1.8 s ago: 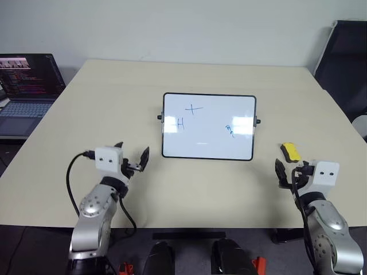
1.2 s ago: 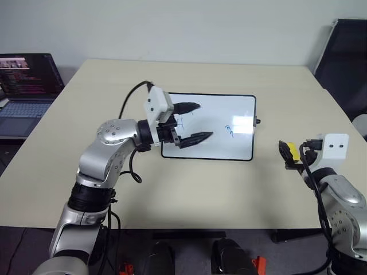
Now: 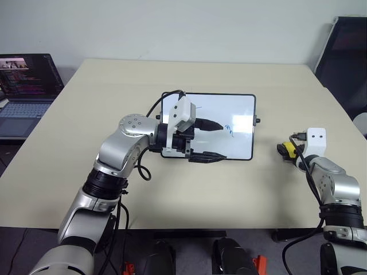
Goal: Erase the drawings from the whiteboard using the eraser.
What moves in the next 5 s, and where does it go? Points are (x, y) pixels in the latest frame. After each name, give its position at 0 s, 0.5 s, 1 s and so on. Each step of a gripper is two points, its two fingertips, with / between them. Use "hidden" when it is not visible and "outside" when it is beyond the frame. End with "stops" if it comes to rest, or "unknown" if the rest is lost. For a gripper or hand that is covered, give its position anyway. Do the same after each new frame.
yellow and black eraser: (290, 152) (277, 144) (260, 135) (243, 126) (236, 129) (233, 132) (231, 132) (229, 132) (235, 140) (231, 132) (227, 134)
left gripper: (224, 128)/(227, 158) (212, 130)/(218, 157) (198, 132)/(207, 156) (183, 134)/(196, 155) (186, 137)/(198, 159) (186, 138)/(198, 160) (185, 139)/(198, 161) (185, 140)/(197, 162) (185, 139)/(197, 161) (160, 128)/(178, 145) (142, 121)/(164, 134)
right gripper: (278, 145)/(299, 144) (265, 139)/(283, 137) (250, 132)/(265, 129) (234, 125)/(247, 120) (228, 131)/(240, 124) (226, 134)/(237, 126) (224, 134)/(235, 126) (222, 134)/(233, 125) (229, 142)/(239, 134) (219, 130)/(232, 123) (214, 131)/(228, 124)

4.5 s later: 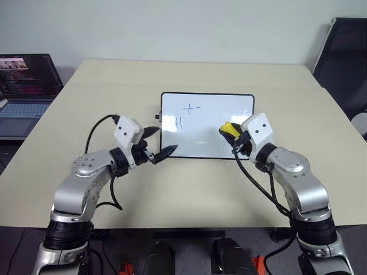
yellow and black eraser: (231, 132) (227, 134) (214, 120) (200, 111) (188, 113) (184, 112) (194, 110) (200, 112) (195, 114) (198, 112) (197, 123)
left gripper: (160, 128)/(178, 145) (142, 121)/(164, 134) (143, 121)/(165, 134) (145, 120)/(165, 135) (146, 121)/(167, 136) (149, 122)/(169, 137) (153, 122)/(172, 137) (156, 121)/(175, 137) (157, 121)/(176, 136) (157, 121)/(176, 137) (155, 123)/(173, 138)
right gripper: (219, 130)/(232, 123) (214, 131)/(228, 124) (205, 120)/(216, 112) (193, 114)/(203, 105) (182, 117)/(192, 108) (178, 115)/(188, 106) (188, 113)/(198, 104) (194, 115)/(204, 106) (188, 117)/(199, 108) (191, 114)/(202, 106) (191, 126)/(201, 117)

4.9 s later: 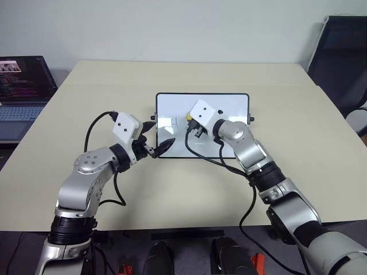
yellow and black eraser: (195, 120) (207, 135) (219, 149) (201, 138) (180, 125) (181, 124) hidden hidden hidden hidden (259, 145)
left gripper: (157, 123)/(175, 138) (145, 125)/(165, 140) (133, 128)/(154, 141) (134, 124)/(155, 138) (137, 126)/(157, 140) (141, 129)/(161, 143) (142, 130)/(162, 144) (144, 130)/(164, 143) (145, 127)/(165, 142) (162, 122)/(180, 140) (207, 126)/(217, 151)
right gripper: (189, 123)/(199, 115) (197, 135)/(208, 127) (205, 147)/(217, 139) (189, 137)/(200, 128) (172, 127)/(181, 116) (174, 128)/(181, 117) (175, 127)/(182, 116) (180, 128)/(187, 117) (184, 139)/(189, 128) (204, 142)/(212, 133) (247, 141)/(261, 137)

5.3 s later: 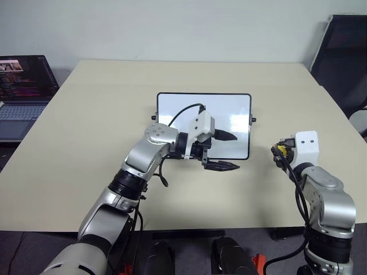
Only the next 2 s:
left gripper: (237, 139)/(240, 167) (243, 146)/(244, 174) (203, 140)/(213, 160) (155, 133)/(175, 143) (126, 128)/(152, 133)
right gripper: (272, 148)/(286, 146) (271, 147)/(287, 145) (267, 148)/(288, 146) (262, 150)/(288, 147) (260, 151)/(288, 147)

